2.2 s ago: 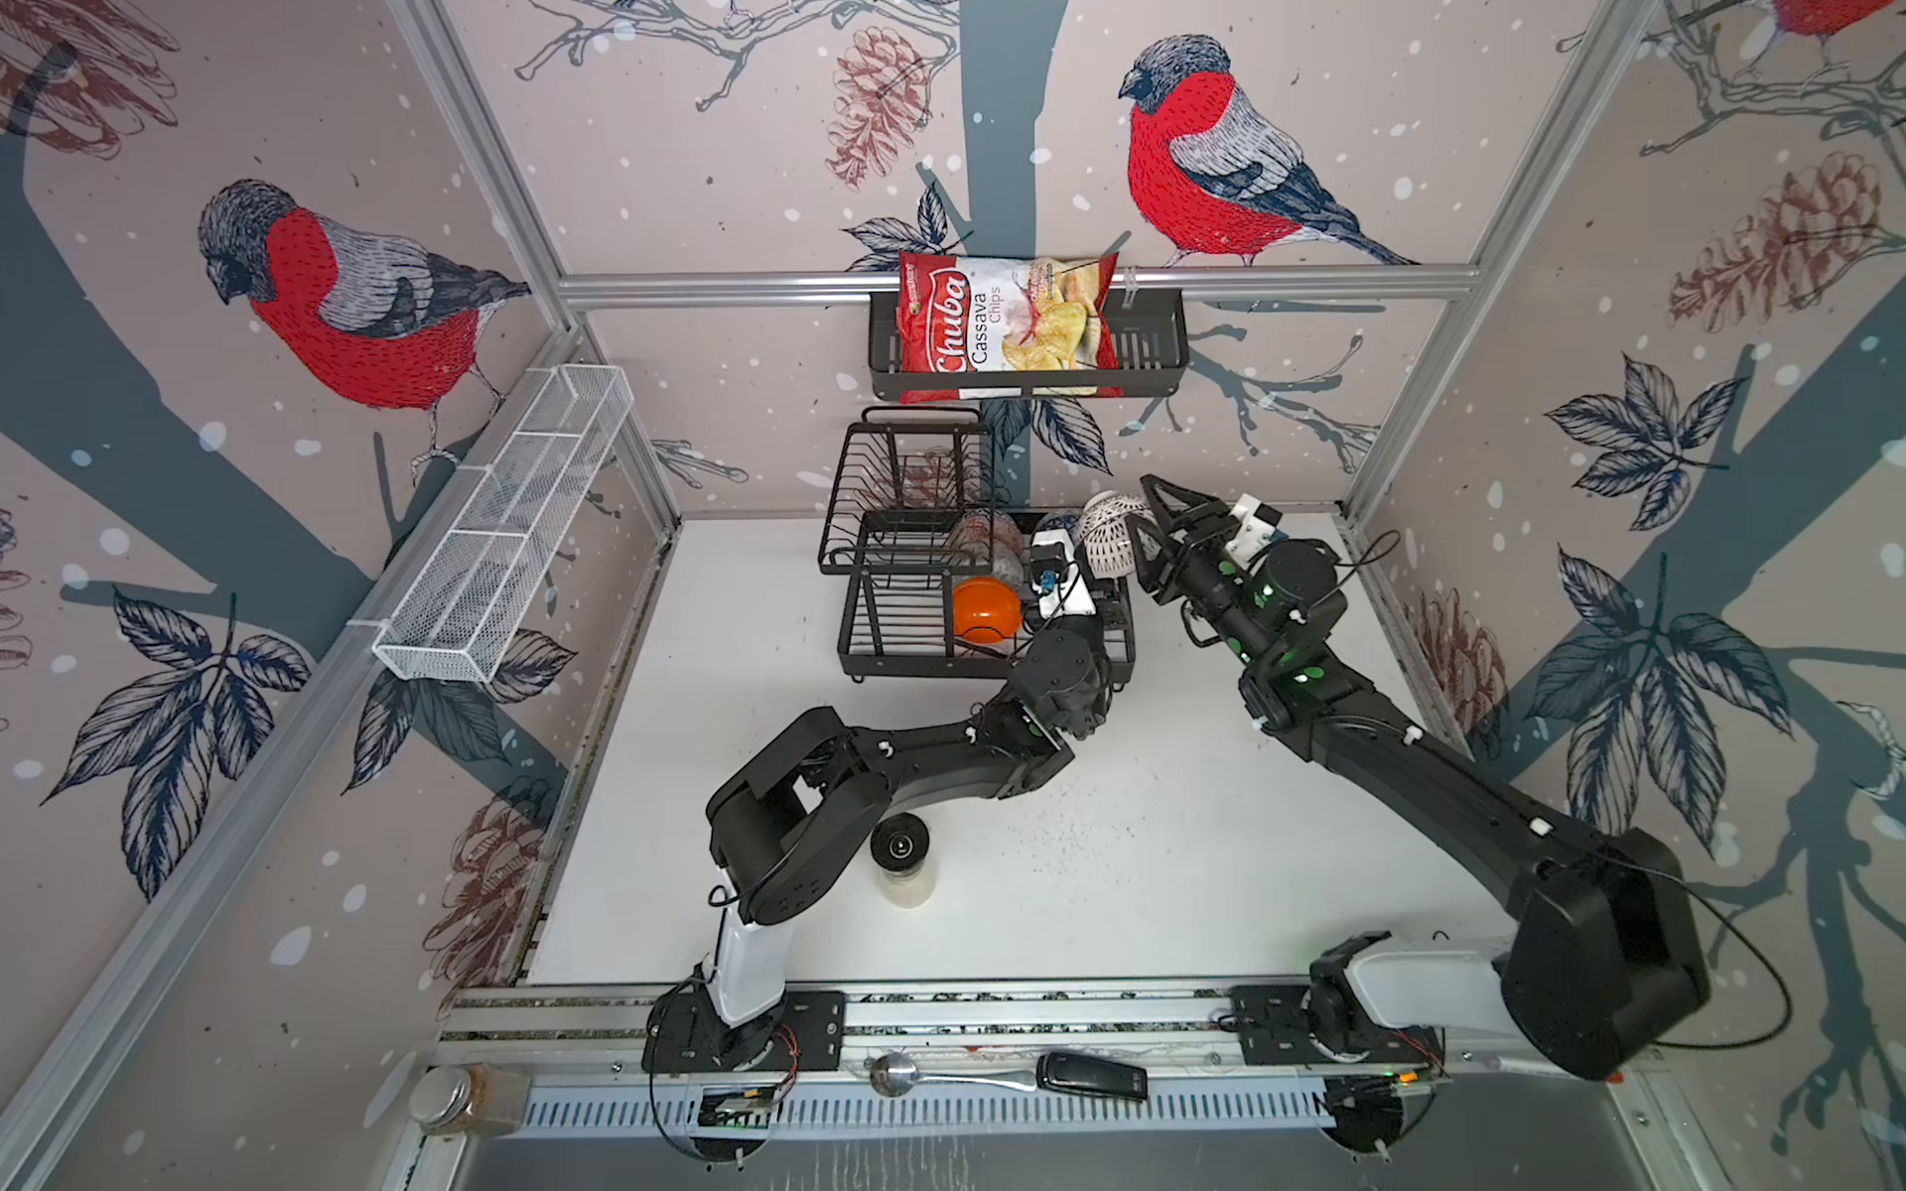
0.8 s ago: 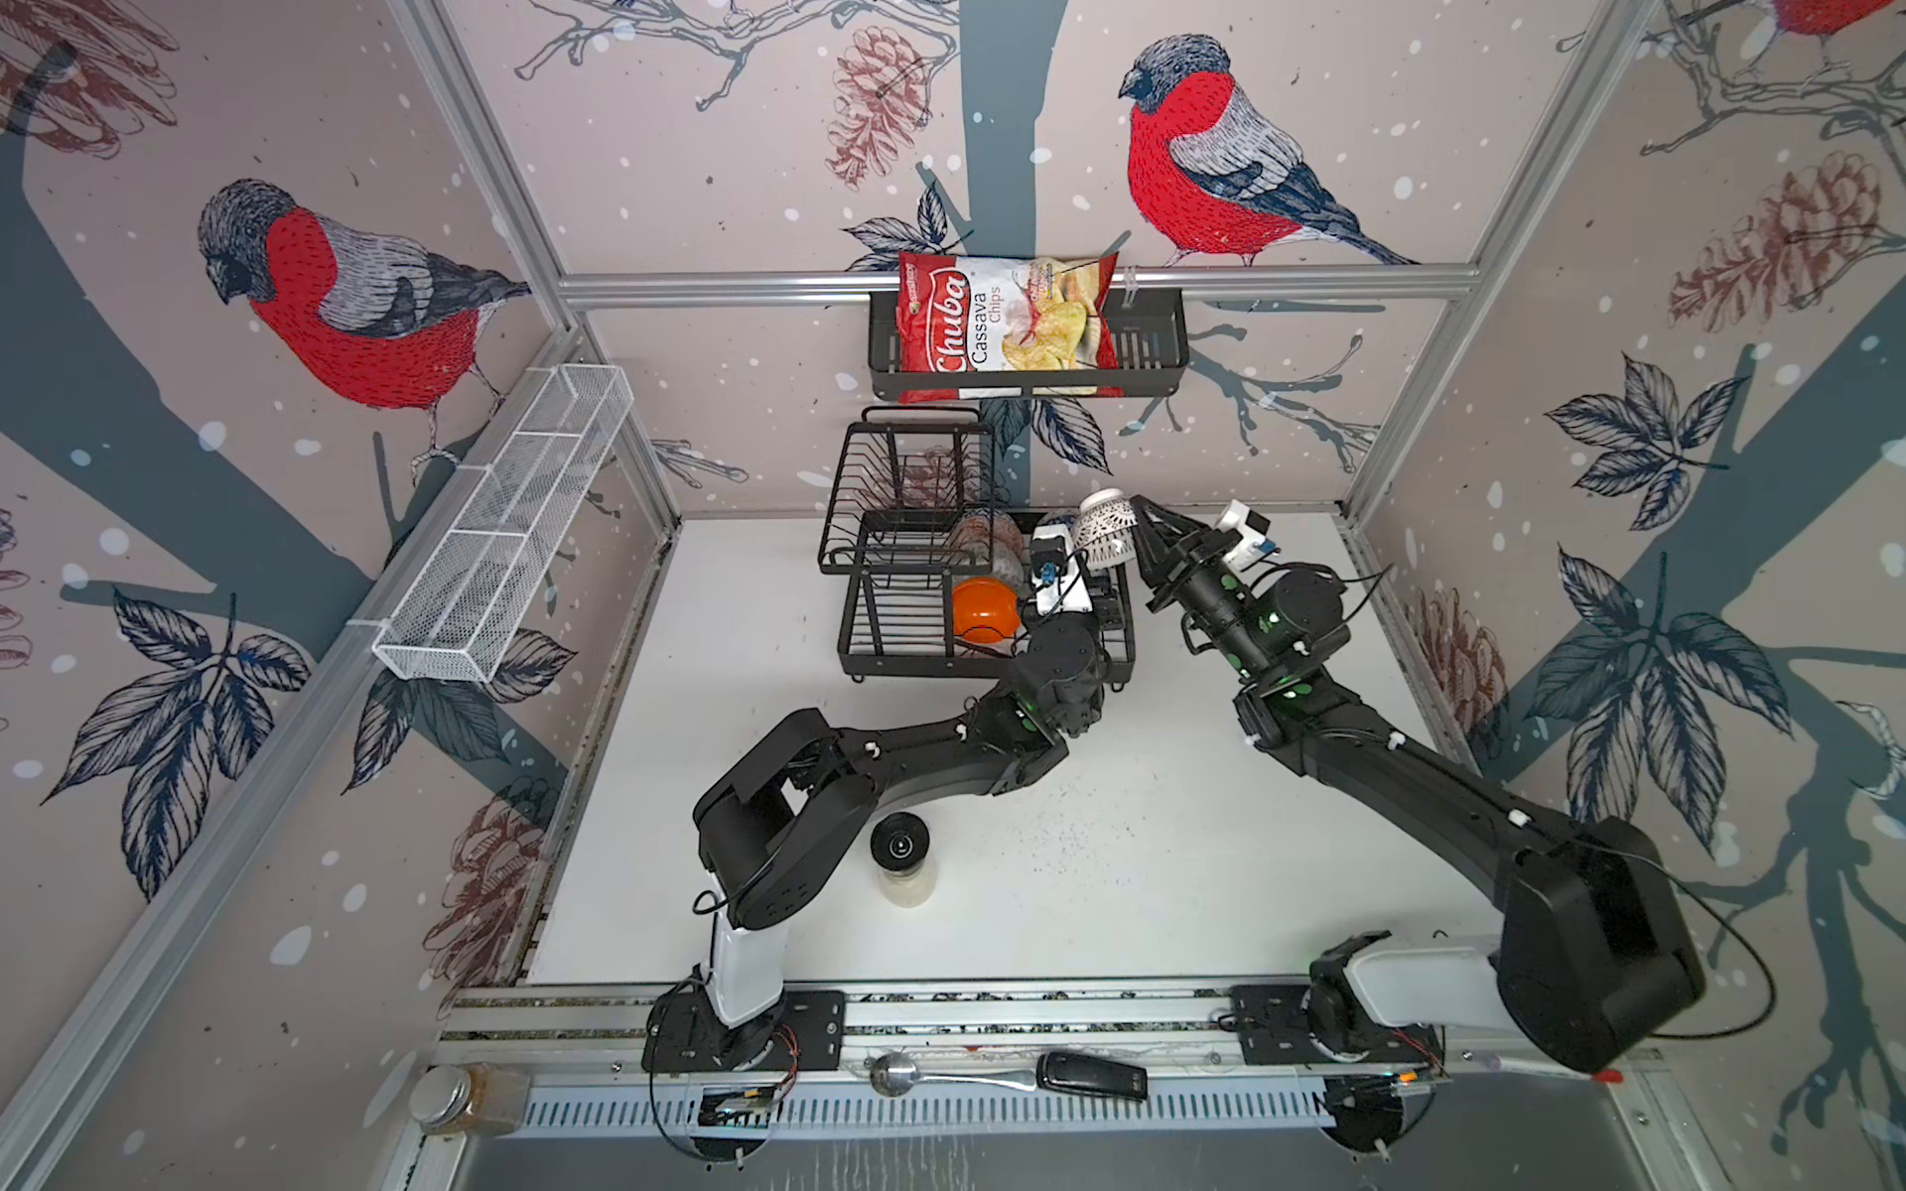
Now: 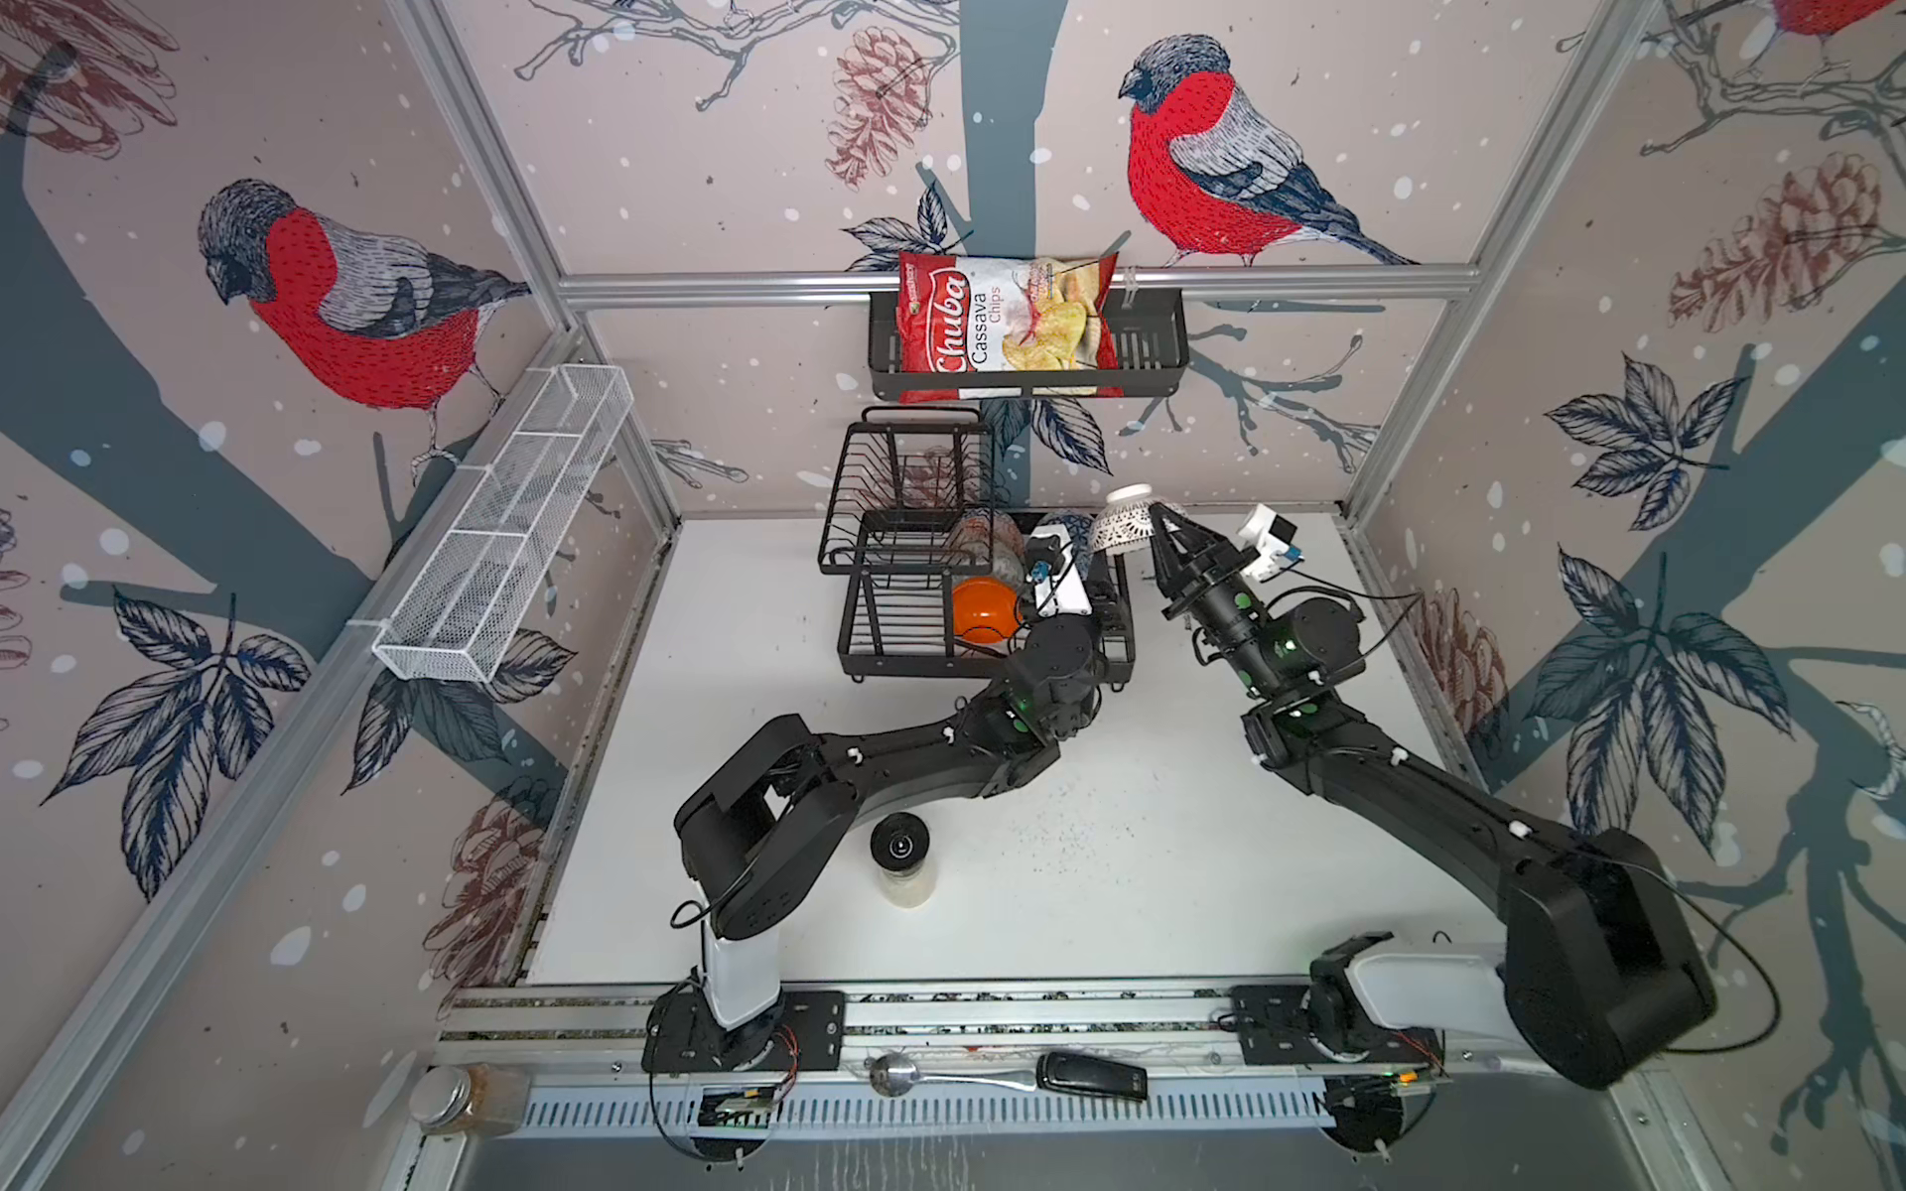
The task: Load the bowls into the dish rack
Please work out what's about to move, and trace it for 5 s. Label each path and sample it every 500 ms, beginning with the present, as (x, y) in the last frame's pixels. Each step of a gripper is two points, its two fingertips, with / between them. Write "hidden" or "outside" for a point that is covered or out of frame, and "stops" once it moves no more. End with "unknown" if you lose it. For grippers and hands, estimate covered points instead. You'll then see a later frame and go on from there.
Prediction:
white patterned bowl: (1123, 518) (1147, 515) (1182, 494) (1162, 512) (1093, 545) (1087, 567) (1079, 587) (1069, 600) stops
robot's left gripper: (1068, 543)/(1099, 541) (1044, 552)/(1115, 549) (1060, 567)/(1137, 574) (1020, 573)/(1091, 586) (964, 548)/(1033, 560) (964, 561)/(1031, 573) (954, 573)/(1020, 585) stops
robot's right gripper: (1154, 506)/(1151, 509) (1173, 505)/(1170, 508) (1204, 484)/(1202, 487) (1173, 504)/(1173, 506) (1097, 532)/(1098, 535) (1067, 565)/(1069, 567) (1064, 562)/(1065, 565) (1051, 577)/(1052, 581) (1054, 582)/(1055, 585) stops

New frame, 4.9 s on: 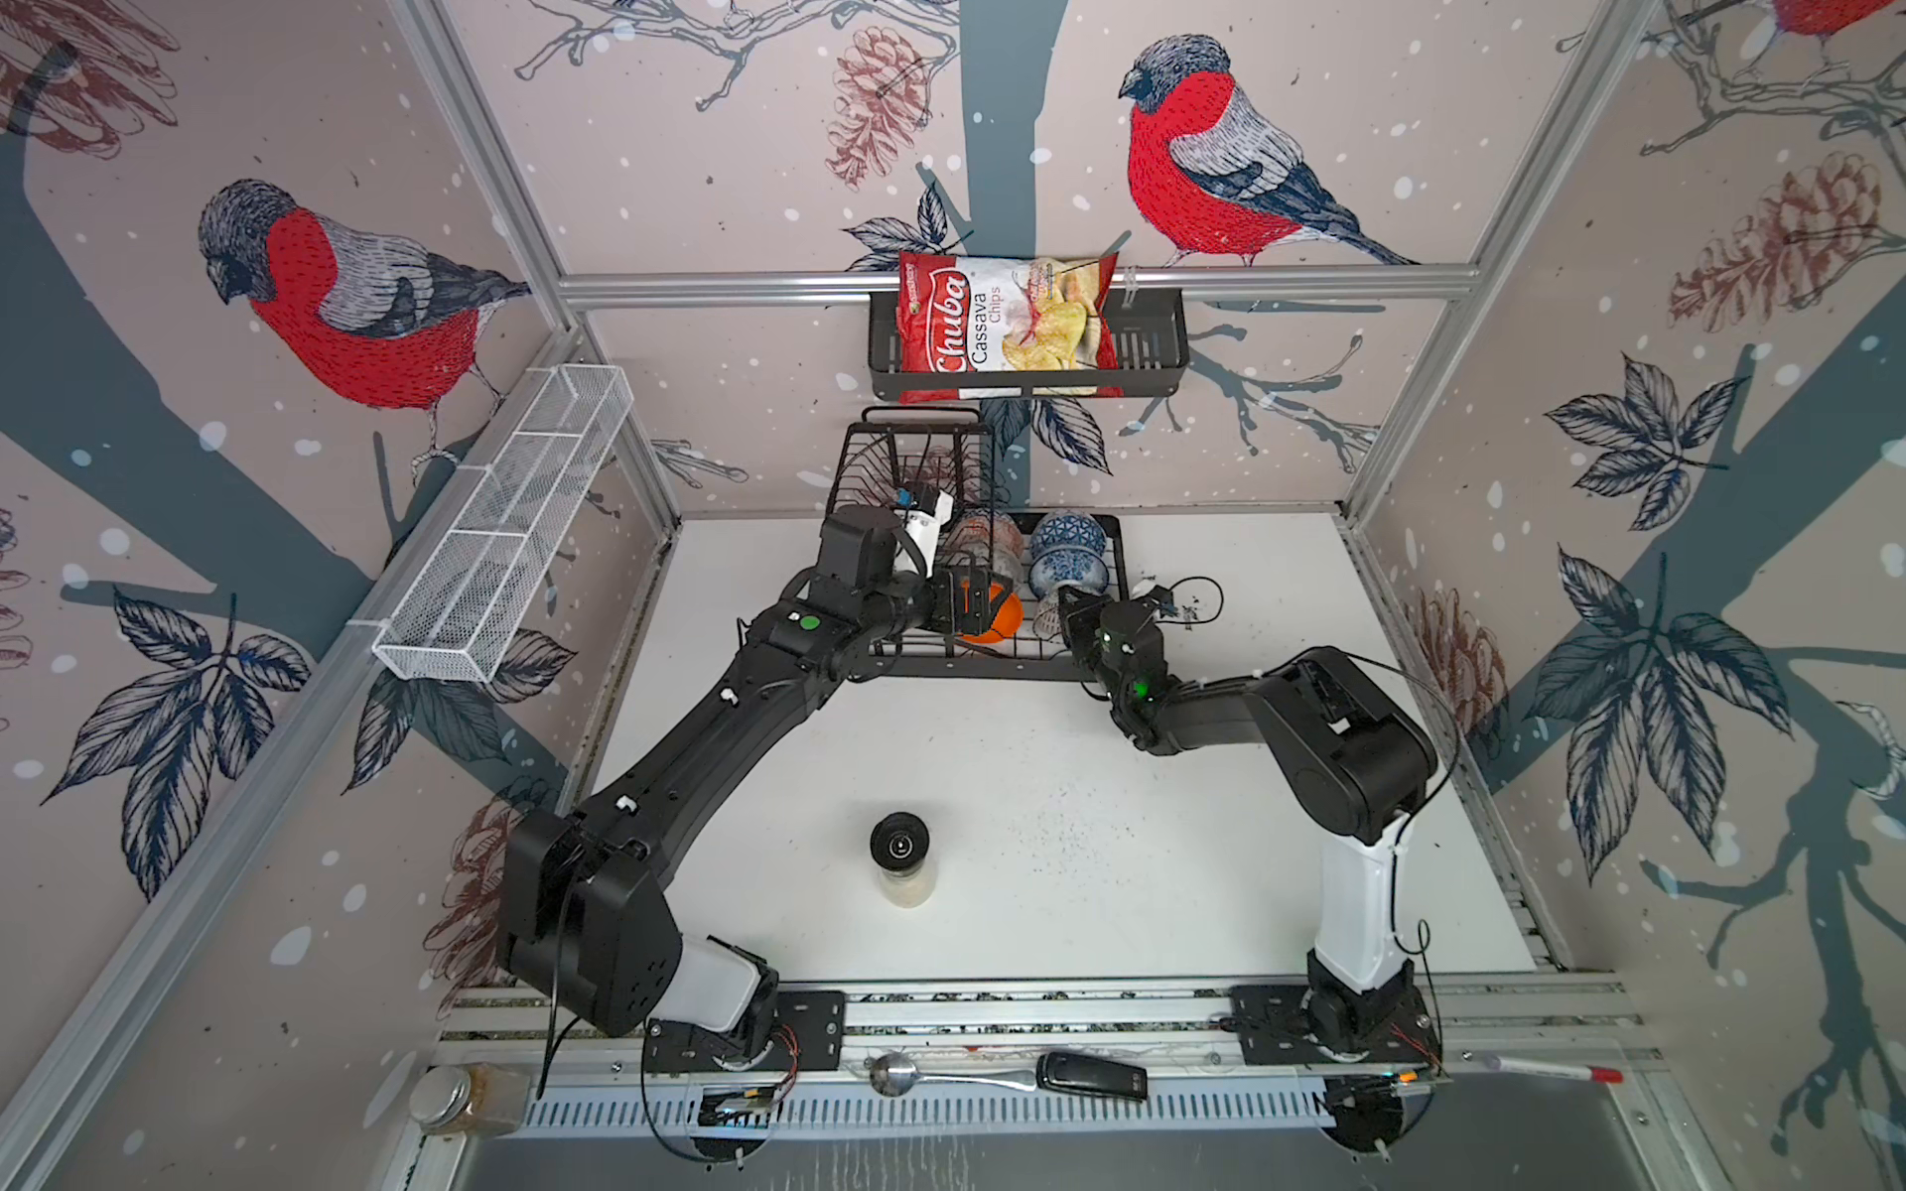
robot's left gripper: (946, 575)/(1010, 585) (945, 575)/(1010, 585) (945, 575)/(1010, 585) (946, 576)/(1010, 585) (946, 576)/(1010, 586) (946, 577)/(1010, 586) (946, 577)/(1010, 586) (946, 577)/(1010, 586) (943, 577)/(1008, 586) (925, 560)/(993, 572) (793, 517)/(872, 512)
robot's right gripper: (1063, 590)/(1064, 594) (1063, 586)/(1064, 590) (1060, 581)/(1062, 588) (1059, 580)/(1062, 591) (1059, 580)/(1064, 597) (1061, 576)/(1068, 598) (1062, 569)/(1071, 595) (1060, 558)/(1074, 598) (1055, 561)/(1075, 611) (1064, 545)/(1089, 598) (1161, 485)/(1199, 535)

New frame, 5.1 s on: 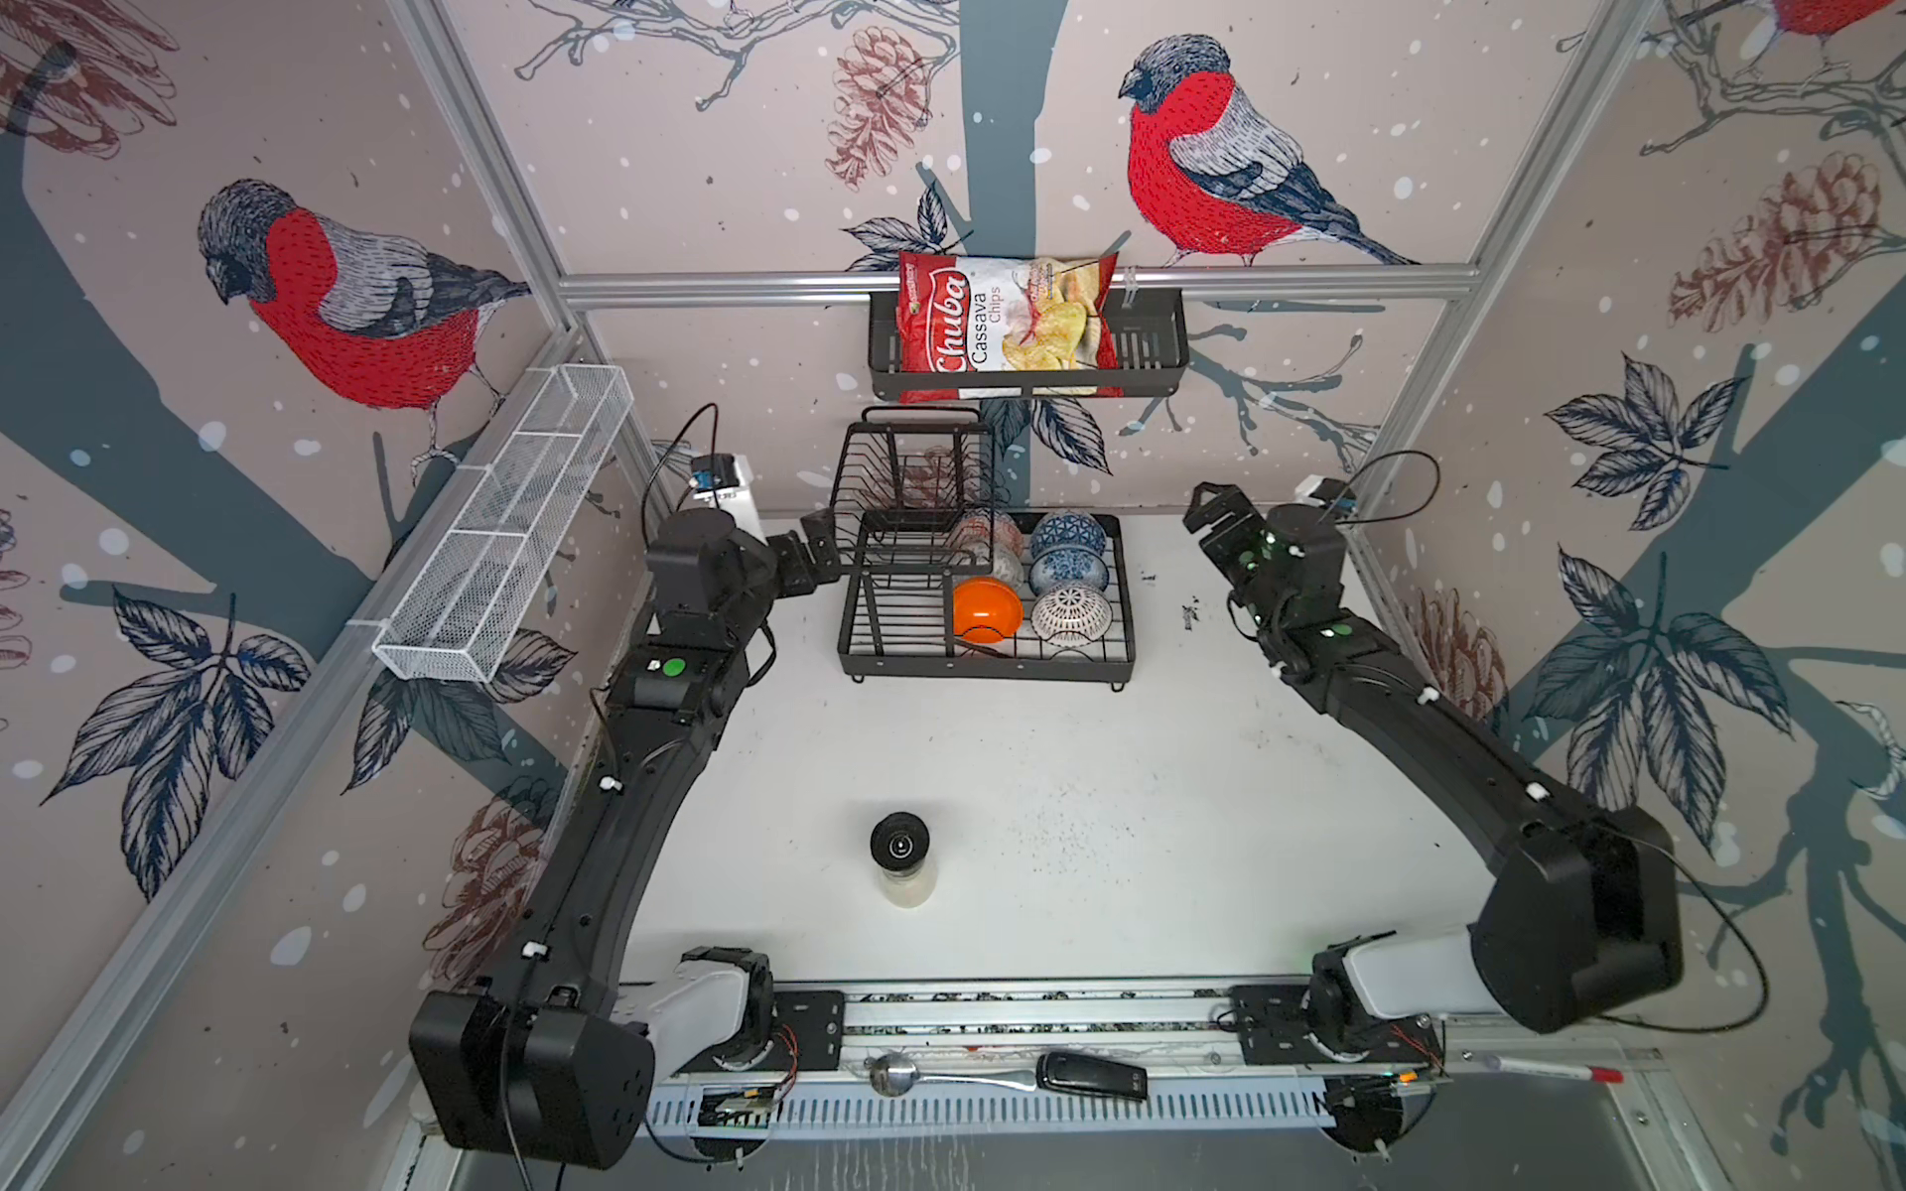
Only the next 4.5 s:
robot's left gripper: (751, 527)/(831, 515) (661, 666)/(736, 629) (666, 721)/(736, 680) (695, 688)/(769, 663) (710, 684)/(785, 666) stops
robot's right gripper: (1200, 488)/(1242, 538) (1322, 536)/(1383, 588) (1296, 619)/(1370, 656) (1295, 645)/(1371, 680) (1304, 654)/(1379, 690) (1287, 657)/(1361, 686) stops

